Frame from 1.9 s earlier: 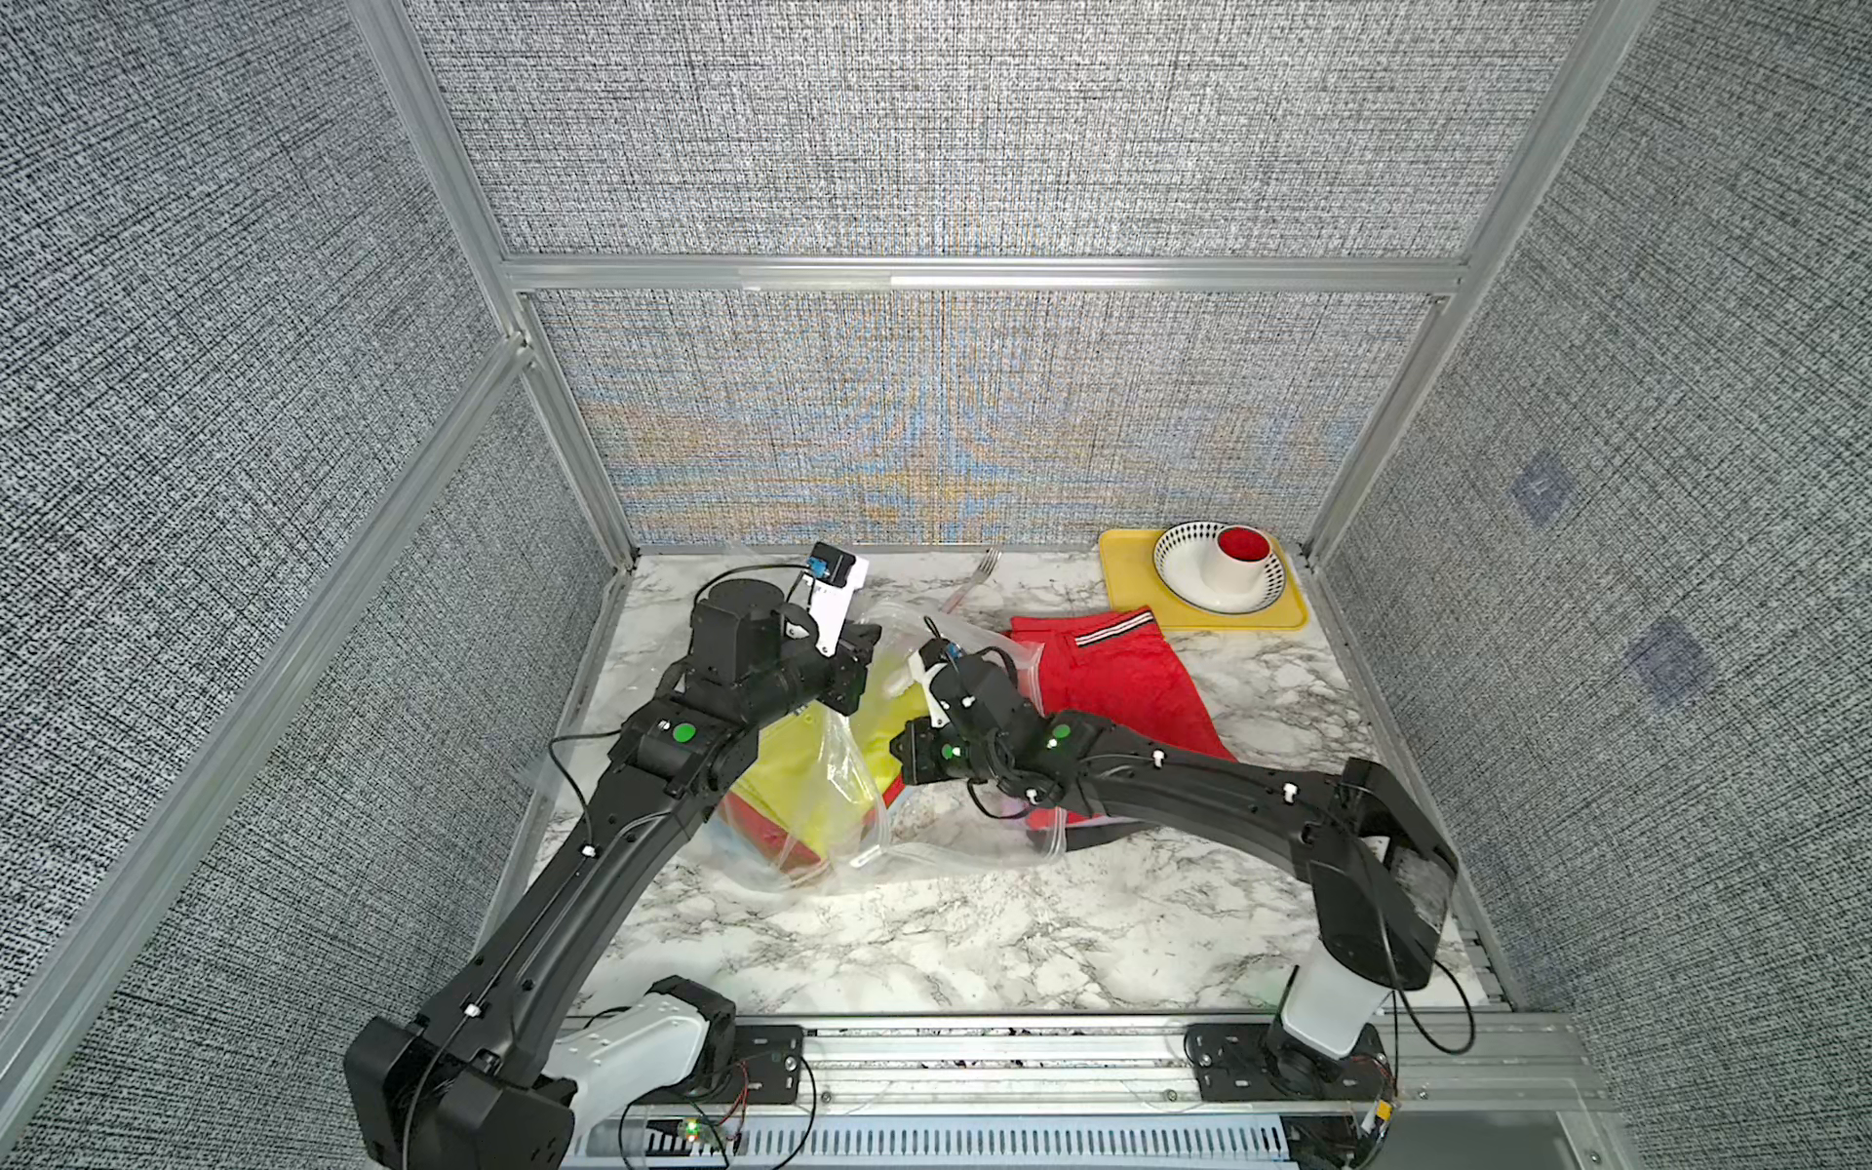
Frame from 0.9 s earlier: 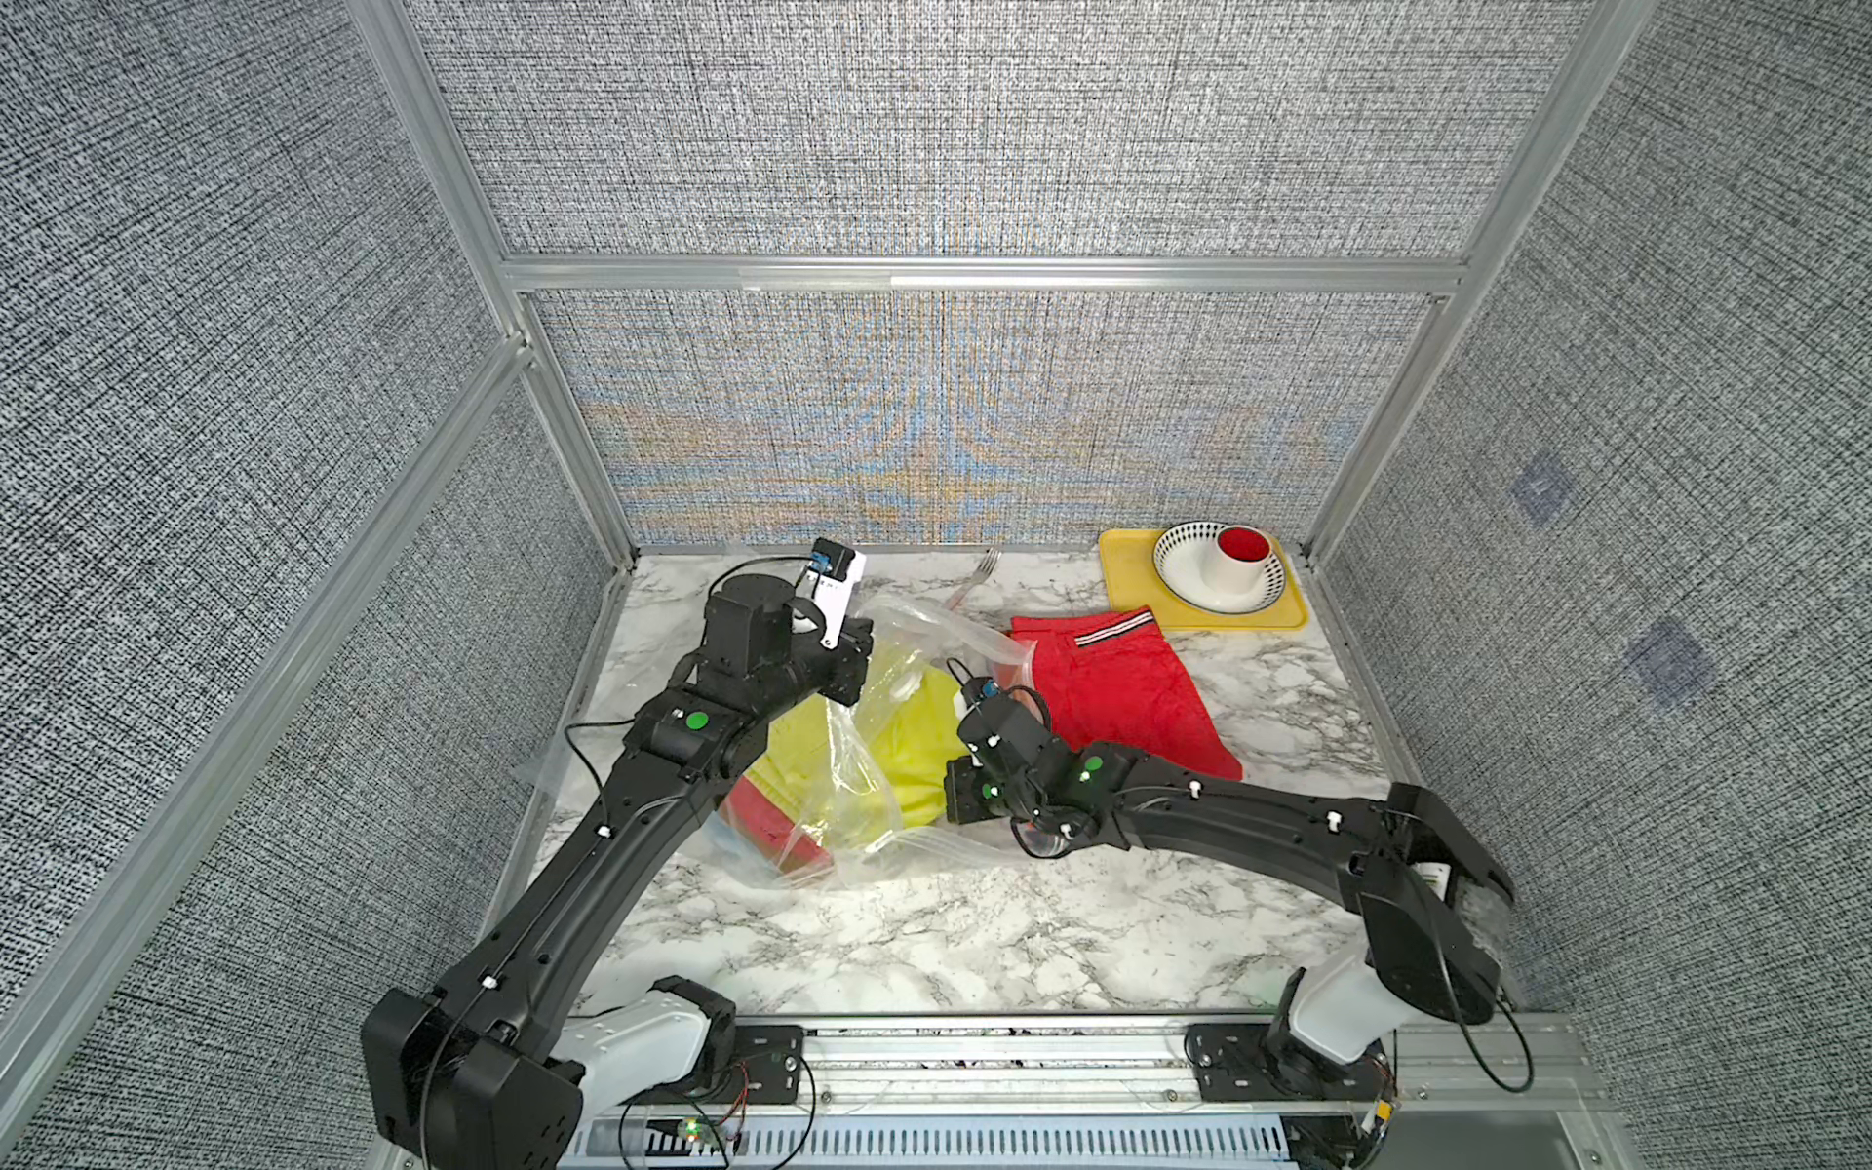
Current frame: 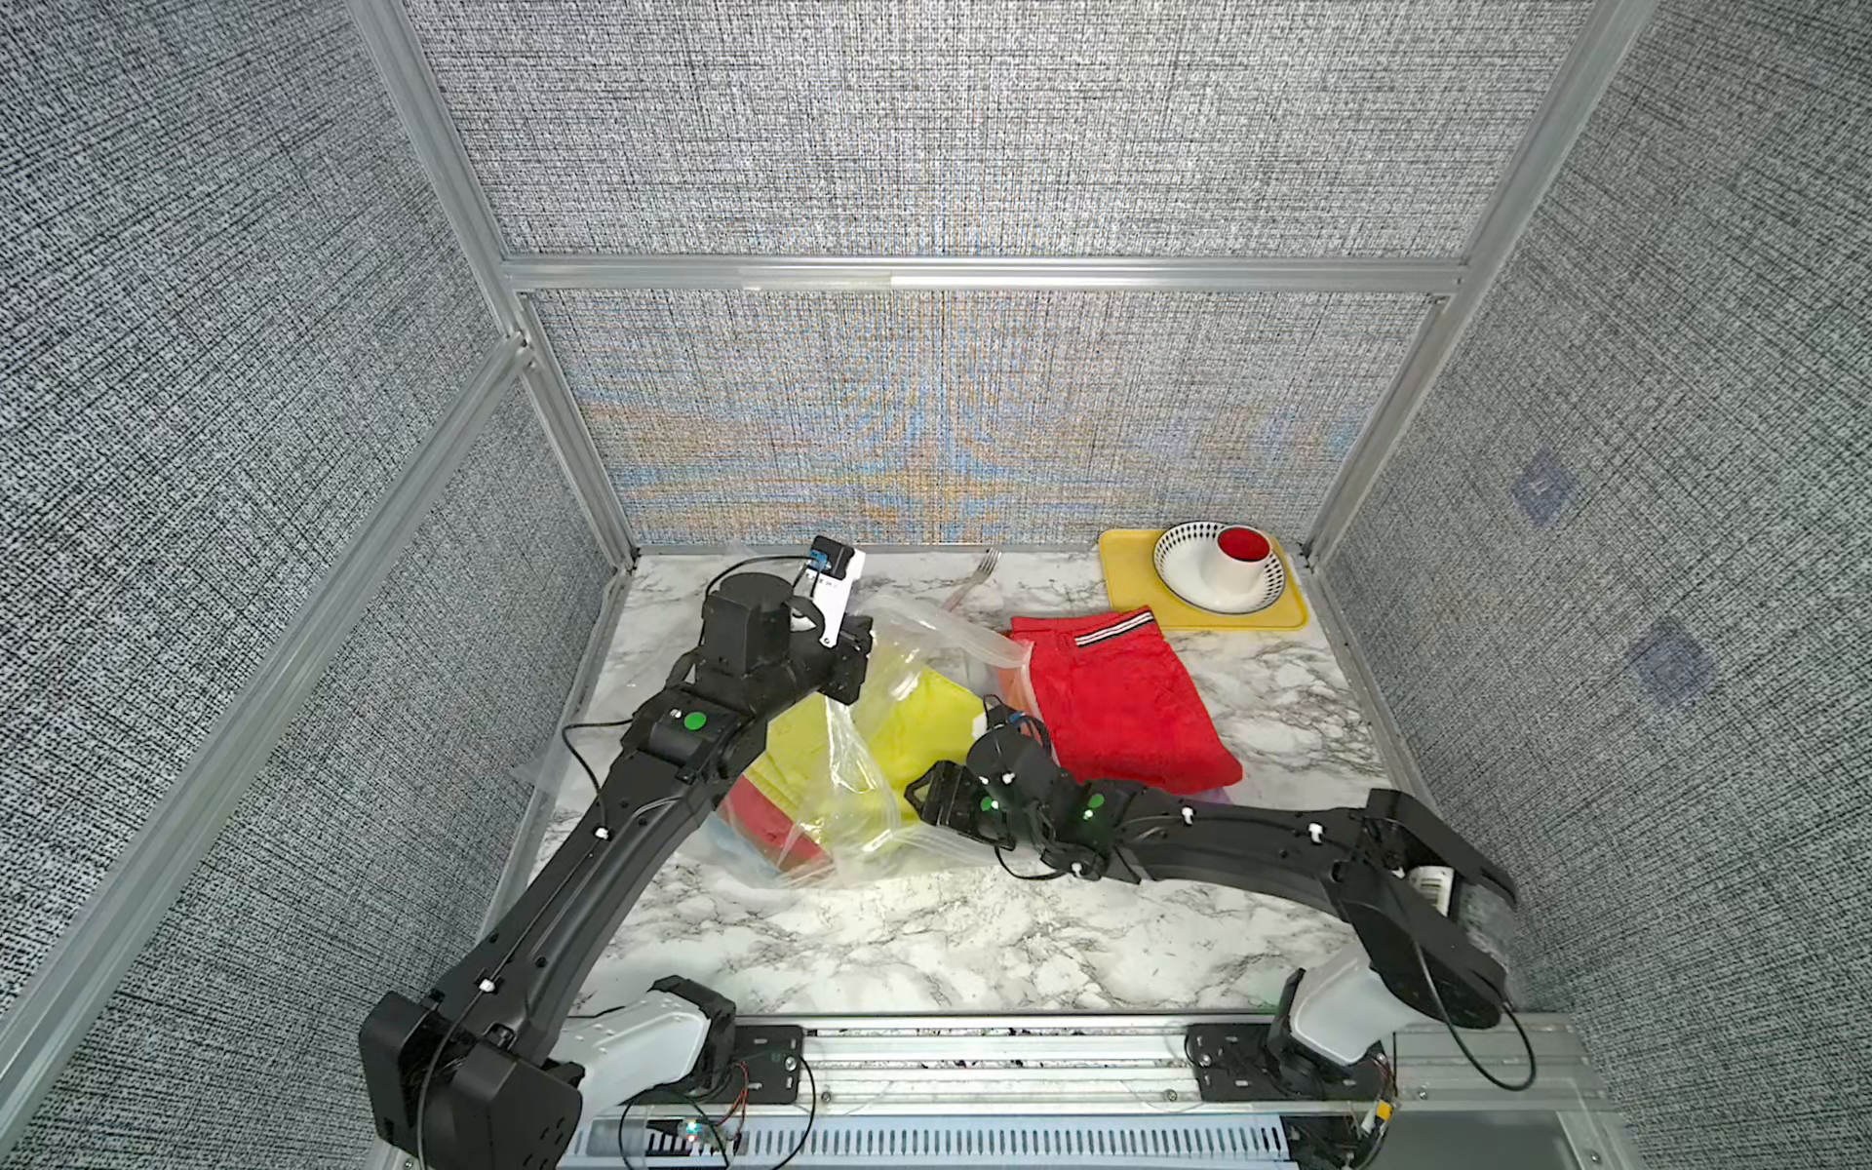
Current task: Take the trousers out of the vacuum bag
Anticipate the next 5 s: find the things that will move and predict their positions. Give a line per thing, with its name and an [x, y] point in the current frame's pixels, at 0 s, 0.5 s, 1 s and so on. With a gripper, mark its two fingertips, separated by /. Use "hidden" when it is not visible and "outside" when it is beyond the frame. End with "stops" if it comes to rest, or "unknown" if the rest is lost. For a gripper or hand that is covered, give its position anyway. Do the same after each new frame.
yellow trousers: [860, 755] [860, 755] [859, 755] [857, 755] [854, 755] [858, 753] [869, 753] [901, 759] [954, 756] [1007, 713] [1058, 660]
robot's left gripper: [867, 621]/[869, 622] [864, 622]/[865, 623] [862, 625]/[863, 625] [858, 627]/[859, 627] [856, 627]/[858, 628] [856, 626]/[857, 626] [852, 626]/[854, 627] [855, 633]/[857, 633] [884, 627]/[885, 628] [873, 662]/[875, 662] [862, 681]/[864, 681]
robot's right gripper: [908, 792]/[953, 810] [890, 798]/[935, 820] [890, 782]/[933, 805] [892, 764]/[922, 779] [873, 755]/[906, 770] [863, 768]/[881, 775] [894, 756]/[902, 758] [903, 734]/[911, 732] [916, 748]/[923, 743] [1013, 667]/[1021, 663] [1122, 586]/[1131, 584]

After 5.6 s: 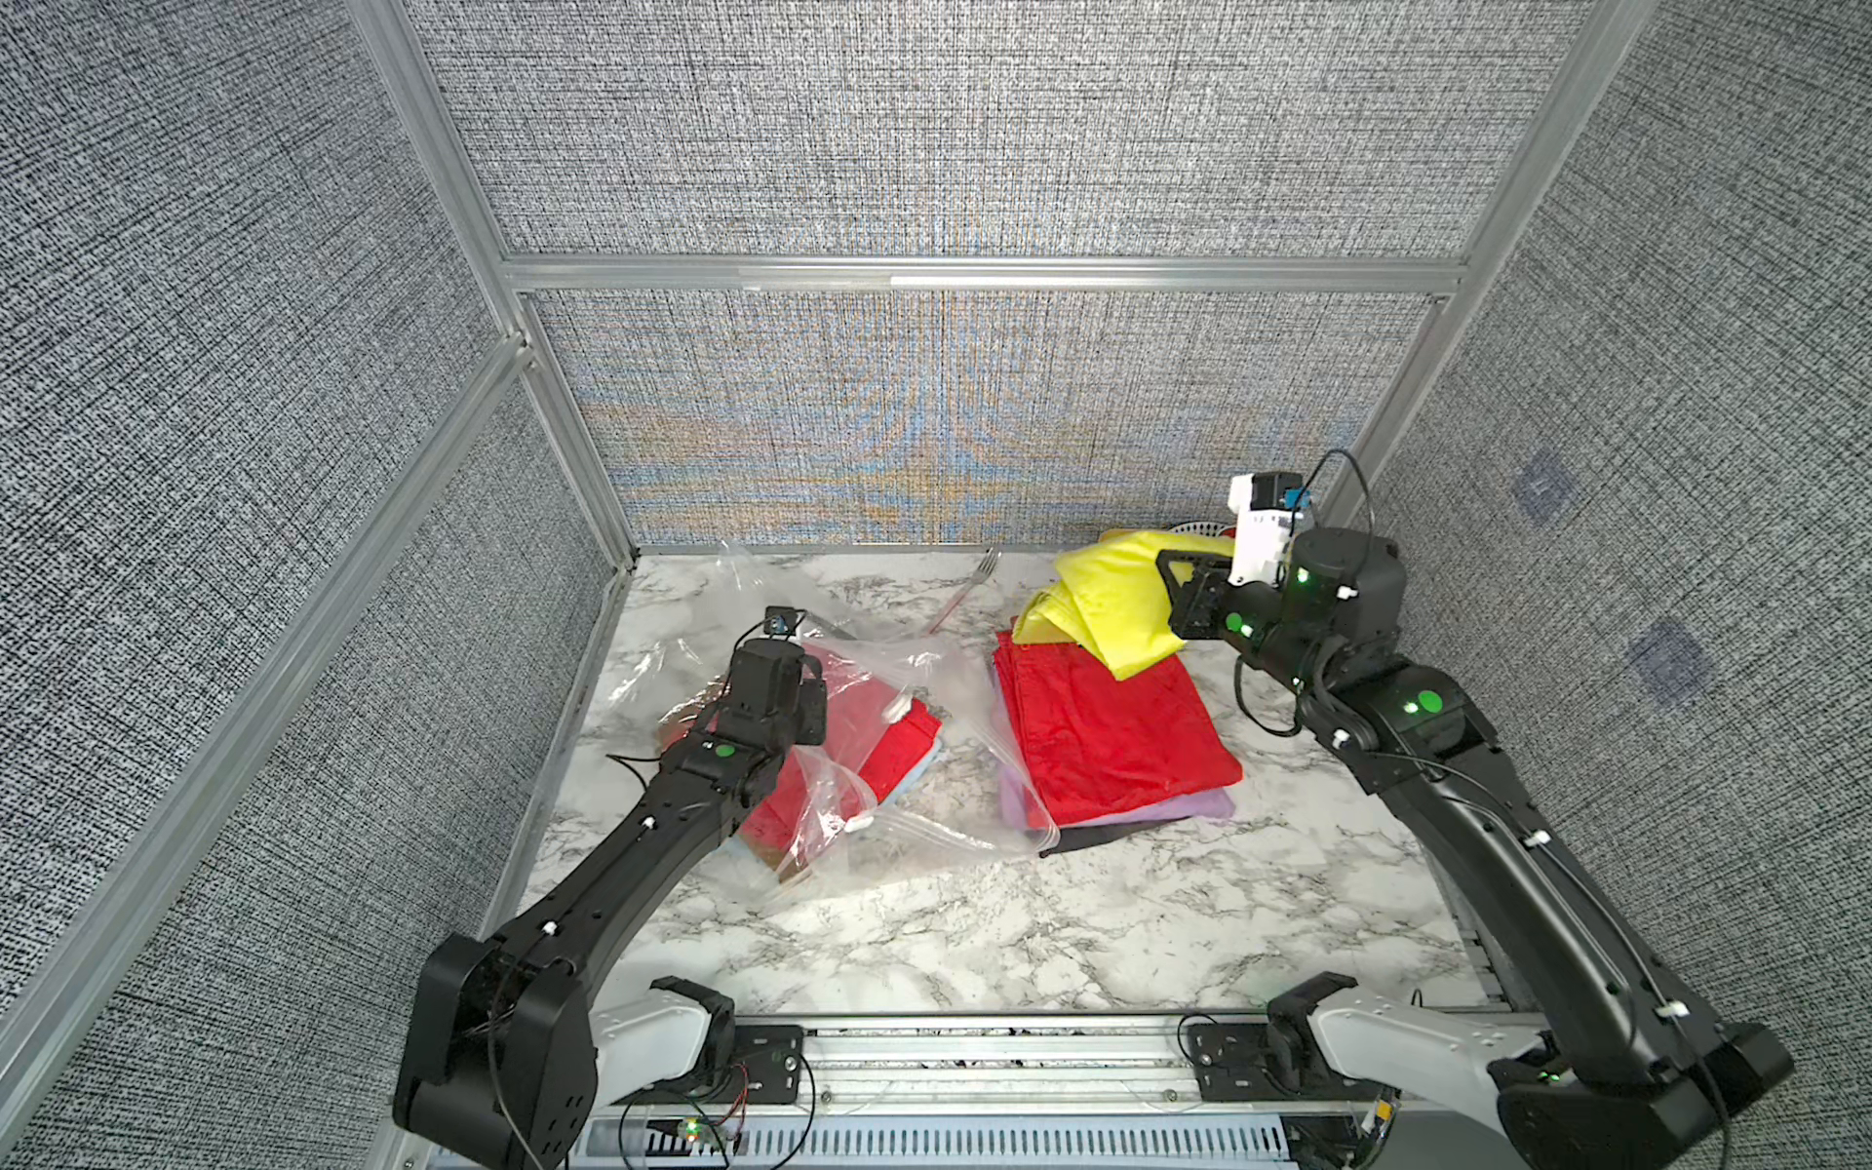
yellow trousers: [1120, 597] [1107, 590] [1096, 584] [1091, 599] [1091, 641] [1091, 682] [1097, 699] [1104, 709] stops
robot's left gripper: [792, 686]/[794, 686] [748, 683]/[750, 683] [733, 685]/[735, 684] [734, 687]/[735, 687] [744, 683]/[746, 682] [759, 677]/[760, 677] [766, 676]/[768, 676] stops
robot's right gripper: [1161, 555]/[1170, 555] [1148, 555]/[1156, 556] [1129, 533]/[1137, 534] [1127, 566]/[1134, 568] [1125, 626]/[1131, 629] [1114, 682]/[1120, 686] [1117, 723]/[1124, 728] [1124, 754]/[1157, 769] [1161, 753]/[1198, 763] [1142, 775]/[1174, 783] [1105, 761]/[1135, 767]

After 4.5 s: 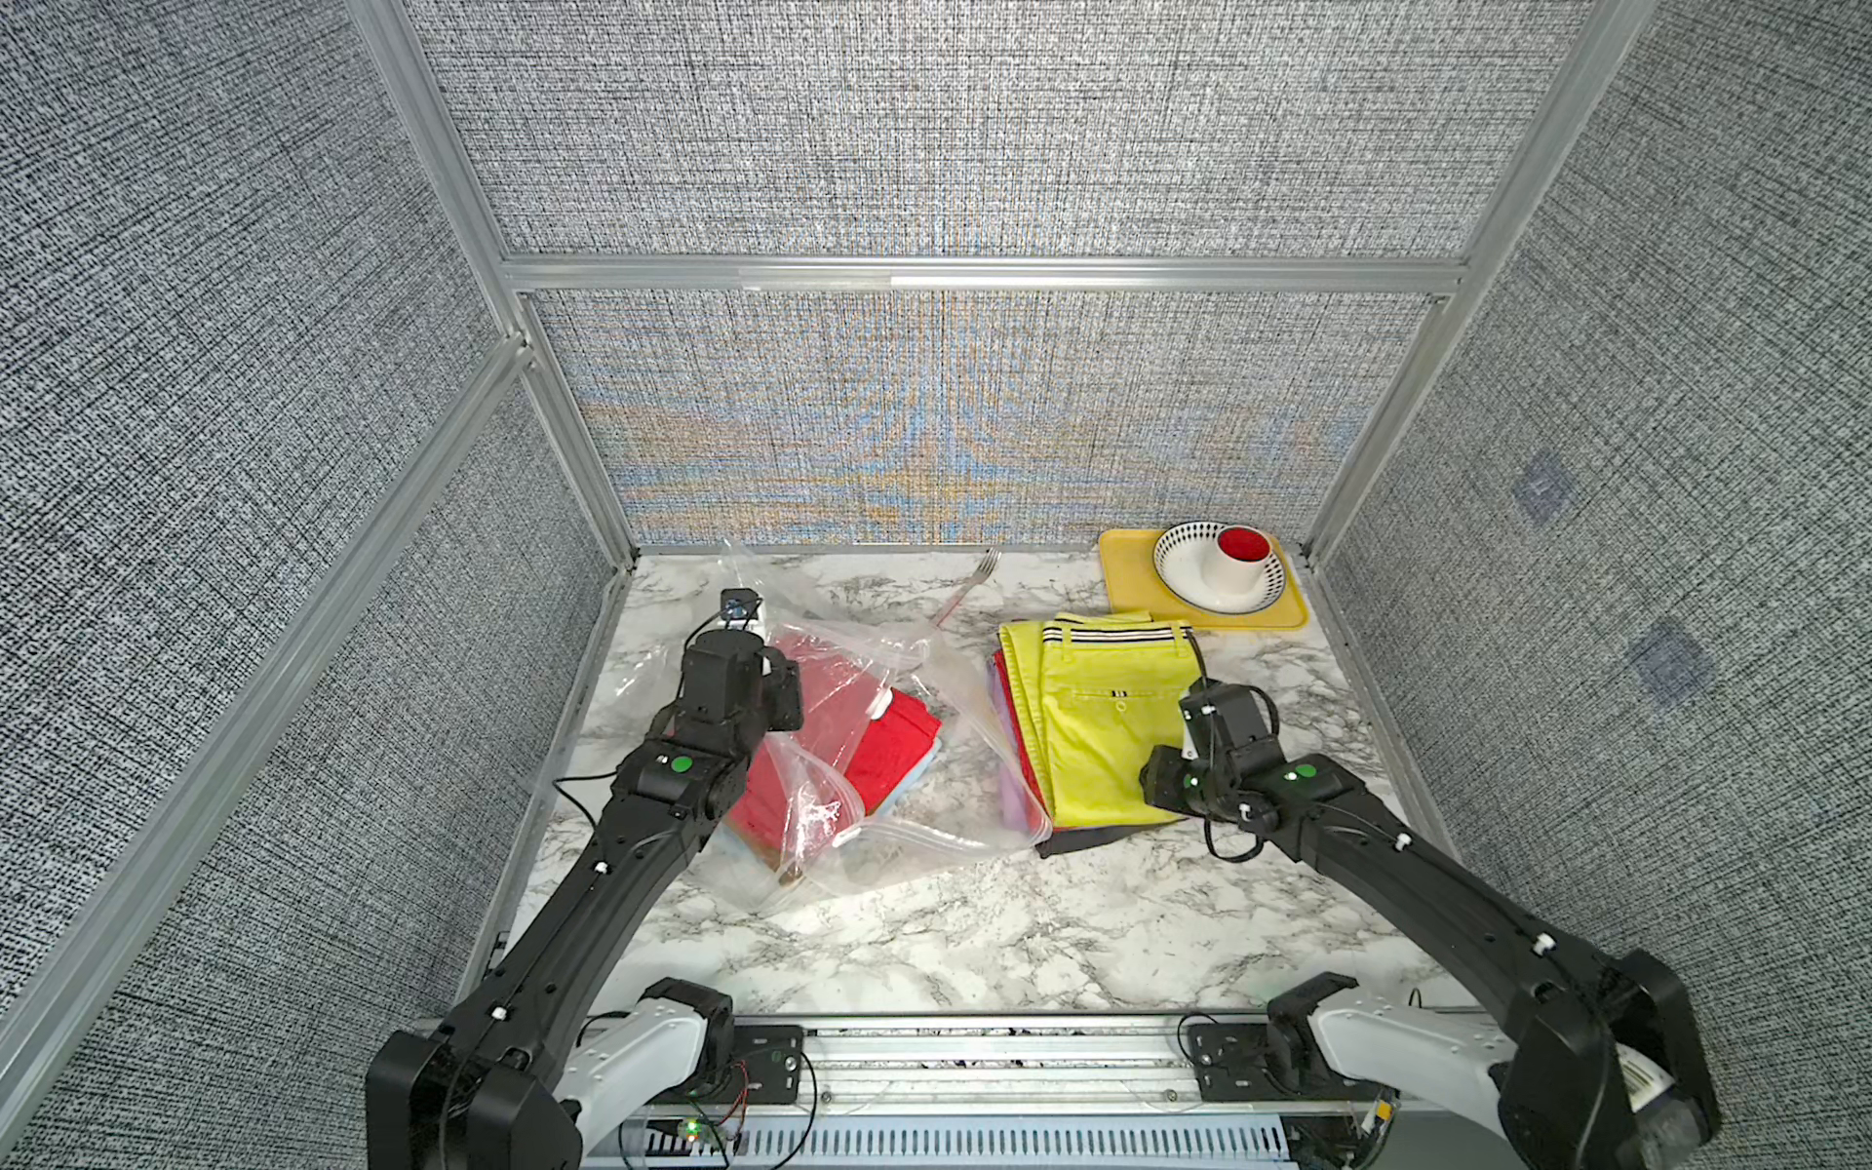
robot's left gripper: [770, 665]/[772, 665] [772, 664]/[773, 664] [810, 647]/[812, 647] [863, 620]/[864, 621] [890, 626]/[891, 626] [899, 653]/[900, 654] [901, 648]/[902, 648] [899, 647]/[900, 648] [893, 648]/[894, 649] [892, 645]/[893, 645] [871, 627]/[873, 628]
robot's right gripper: [1142, 775]/[1174, 782] [1105, 761]/[1135, 768] [1070, 705]/[1102, 702] [929, 778]/[957, 757] [897, 796]/[928, 780] [875, 787]/[909, 783] [874, 797]/[907, 796] [859, 790]/[891, 791] [867, 783]/[876, 783] [864, 761]/[867, 761] [877, 746]/[880, 745]

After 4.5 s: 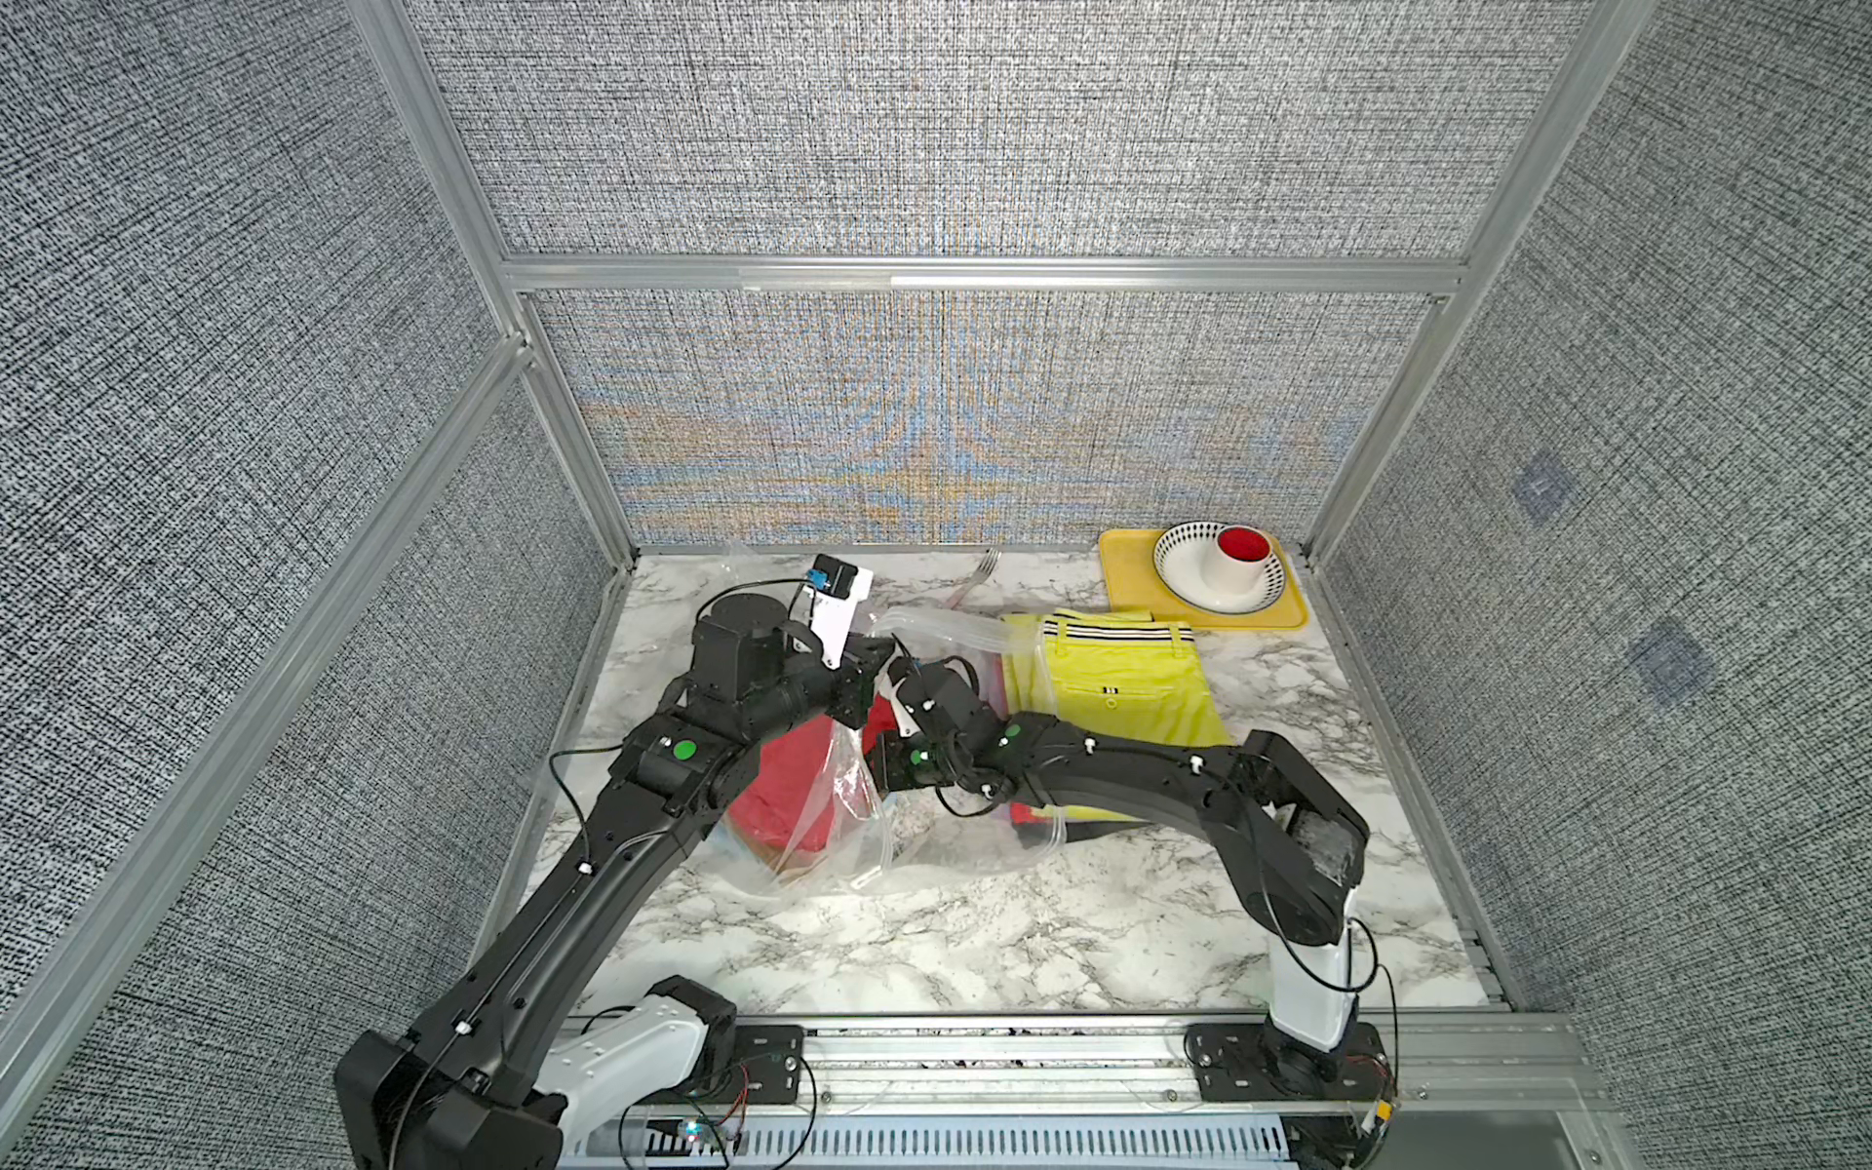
plain red trousers: [816, 766] [825, 766] [834, 766] [839, 766] [839, 766] [838, 766] [837, 766] [837, 766] [846, 765] [893, 762] [959, 751]
robot's left gripper: [892, 645]/[893, 645] [871, 627]/[873, 628] [861, 619]/[863, 619] [861, 617]/[862, 618] [861, 619]/[862, 619] [858, 623]/[859, 623] [858, 627]/[859, 628] stops
robot's right gripper: [864, 761]/[867, 761] [877, 746]/[880, 745] [921, 803]/[924, 802] [908, 814]/[939, 814] [888, 815]/[931, 826] [872, 798]/[912, 813] [870, 781]/[897, 790] [879, 774]/[883, 775] [881, 766]/[887, 767] [917, 759]/[923, 757] [955, 746]/[961, 743]

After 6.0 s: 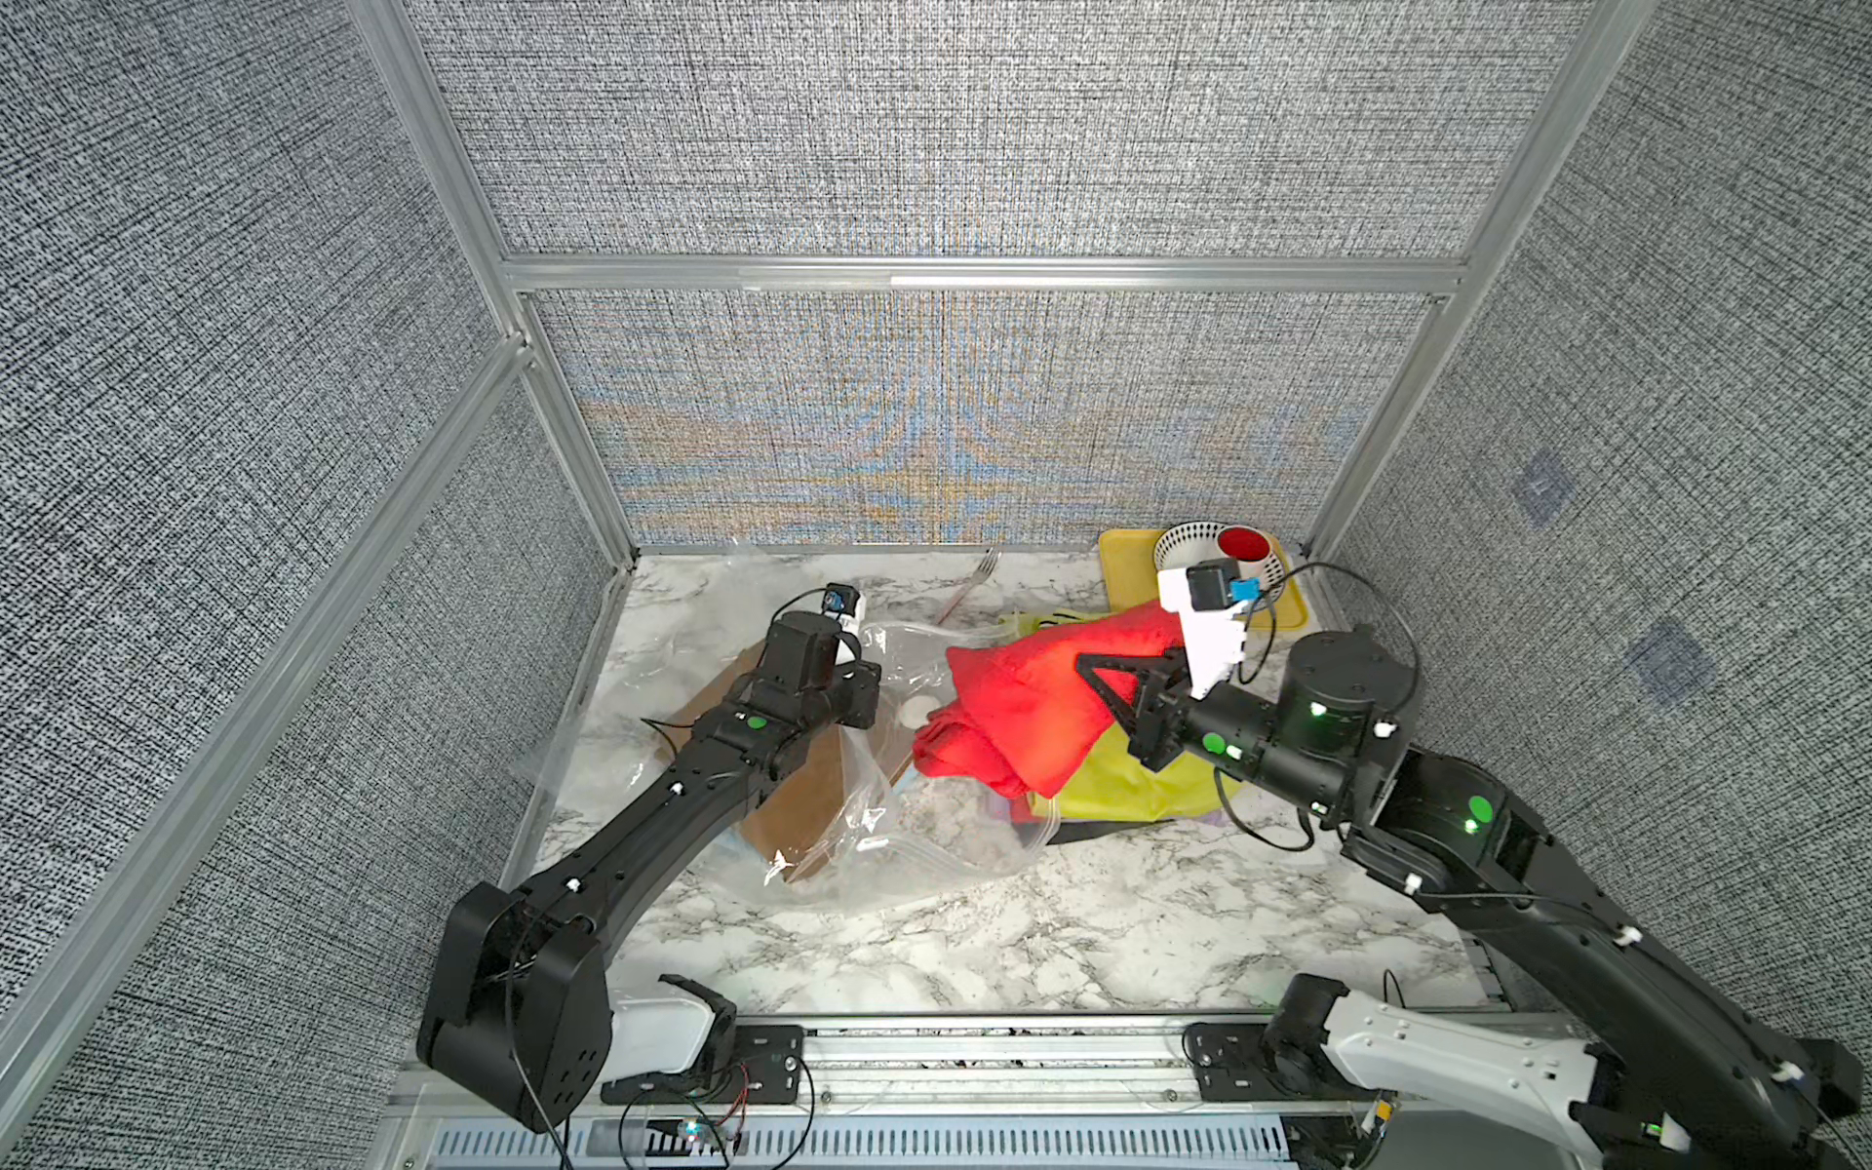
plain red trousers: [1047, 705] [1102, 648] [1132, 603] [1140, 567] [1133, 556] [1117, 596] [1108, 639] [1103, 670] [1108, 678] stops
robot's left gripper: [864, 669]/[865, 669] [847, 681]/[848, 681] [787, 688]/[788, 687] [766, 688]/[768, 688] [753, 691]/[755, 691] [752, 691]/[753, 691] [752, 699]/[754, 698] [759, 697]/[761, 697] [771, 685]/[772, 684] stops
robot's right gripper: [1080, 657]/[1086, 653] [1153, 601]/[1160, 599] [1170, 557]/[1176, 557] [1175, 517]/[1180, 518] [1169, 504]/[1173, 505] [1157, 555]/[1160, 556] [1145, 631]/[1149, 633] [1144, 684]/[1148, 688] [1128, 729]/[1164, 747] [1086, 763]/[1125, 782] [1065, 748]/[1080, 755]

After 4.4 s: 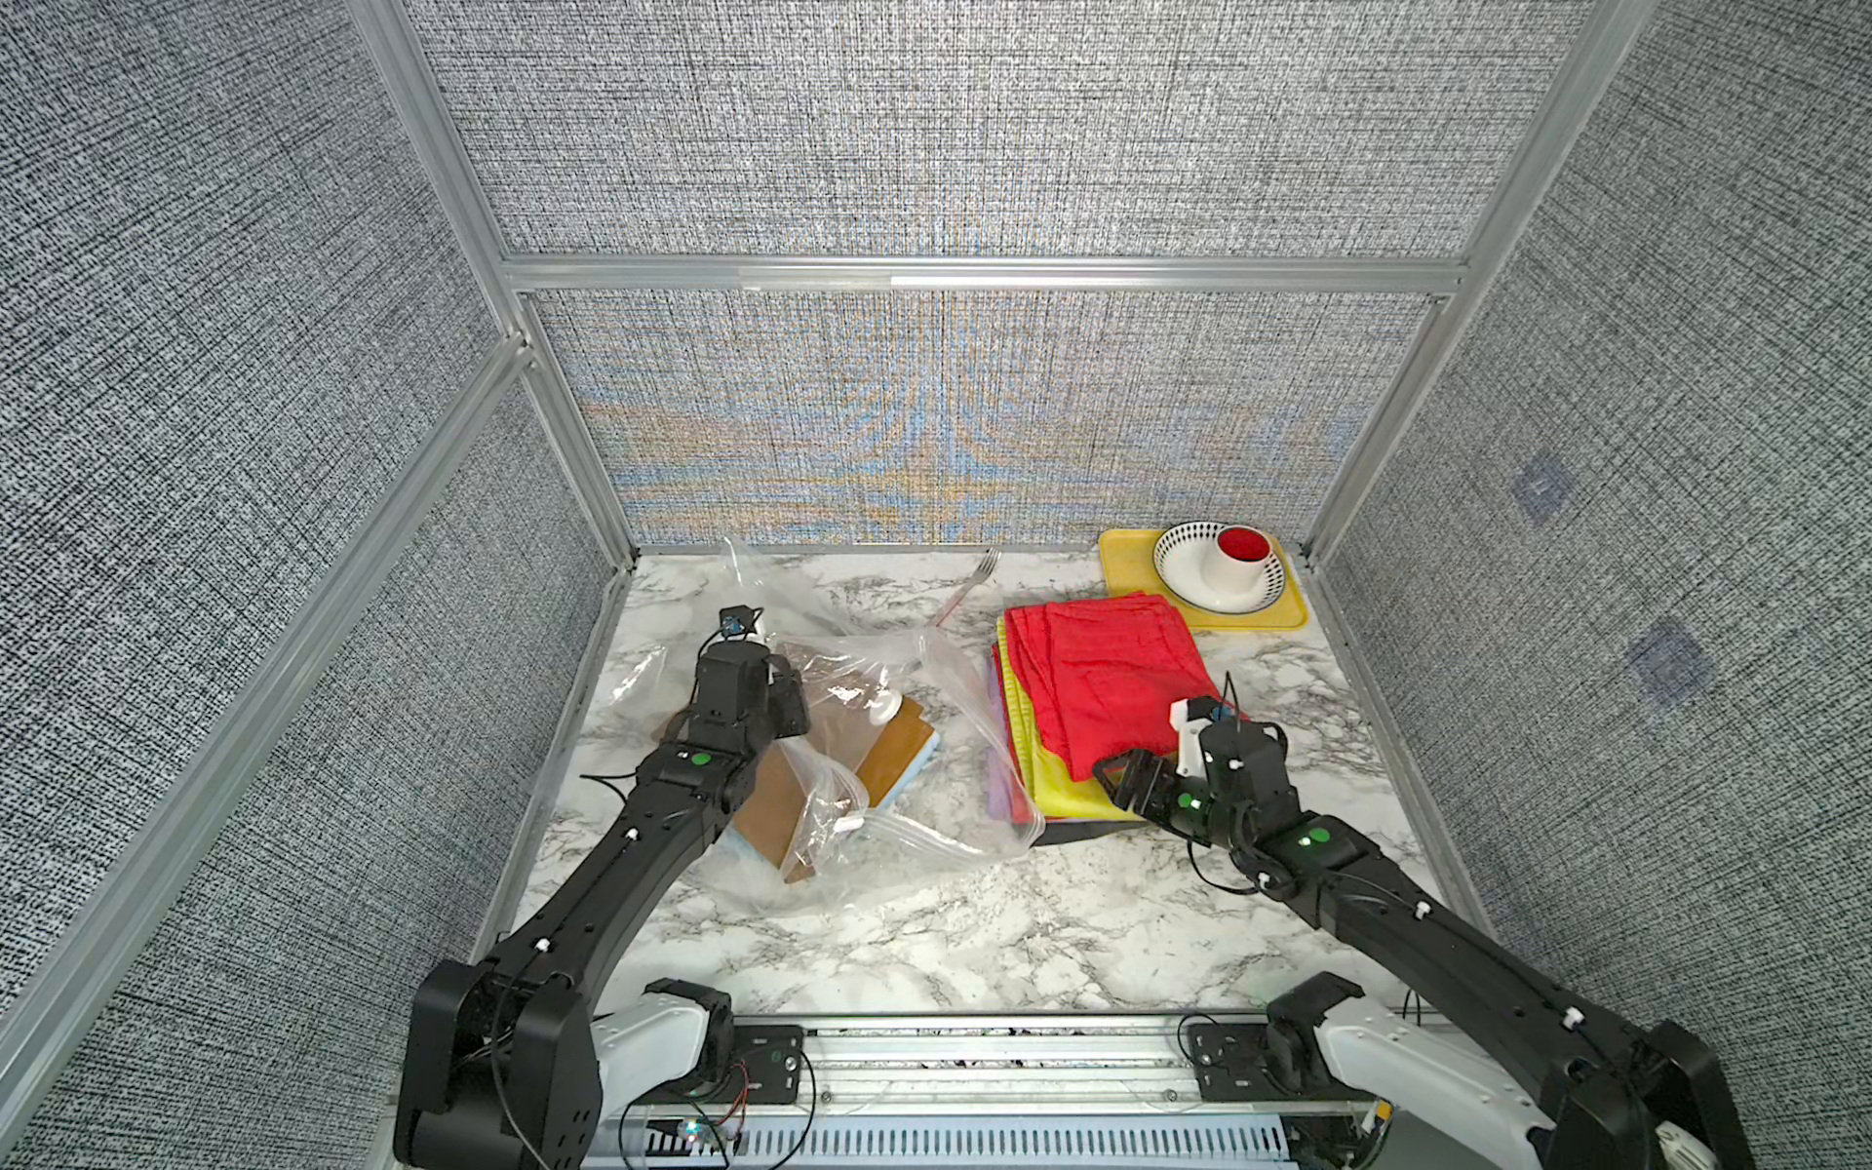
robot's left gripper: [778, 681]/[780, 681] [776, 681]/[777, 681] [772, 682]/[774, 682] [771, 679]/[773, 679] [770, 673]/[771, 673] [768, 670]/[769, 670] [796, 655]/[798, 655] [827, 636]/[828, 636] [842, 633]/[843, 633] stops
robot's right gripper: [1094, 768]/[1134, 787] [1064, 750]/[1093, 762] [1067, 743]/[1072, 745] [1055, 762]/[1073, 768] [1045, 747]/[1068, 744] [1079, 722]/[1107, 722] [1093, 753]/[1125, 753] [1077, 747]/[1108, 746] [964, 763]/[994, 749] [878, 798]/[906, 788] [850, 803]/[879, 796]

